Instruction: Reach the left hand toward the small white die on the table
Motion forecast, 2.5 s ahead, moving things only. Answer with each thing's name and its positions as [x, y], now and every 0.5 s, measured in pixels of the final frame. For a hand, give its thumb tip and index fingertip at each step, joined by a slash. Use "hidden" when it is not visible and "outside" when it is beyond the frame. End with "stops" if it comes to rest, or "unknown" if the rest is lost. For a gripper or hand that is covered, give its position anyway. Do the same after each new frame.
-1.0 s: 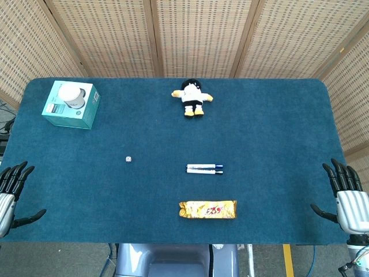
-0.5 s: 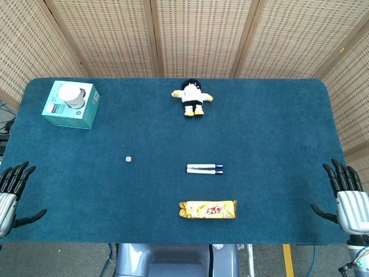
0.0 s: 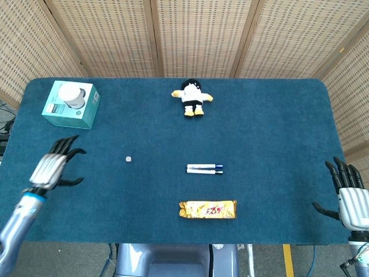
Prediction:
small white die: [129, 159] [129, 159] [129, 159] [128, 159] [127, 158] [123, 146]
left robot hand: [83, 179]/[86, 152] [119, 162]/[123, 149] [128, 163]/[130, 153] [128, 162]/[130, 156] [127, 161]/[128, 155] [123, 150]/[124, 143]

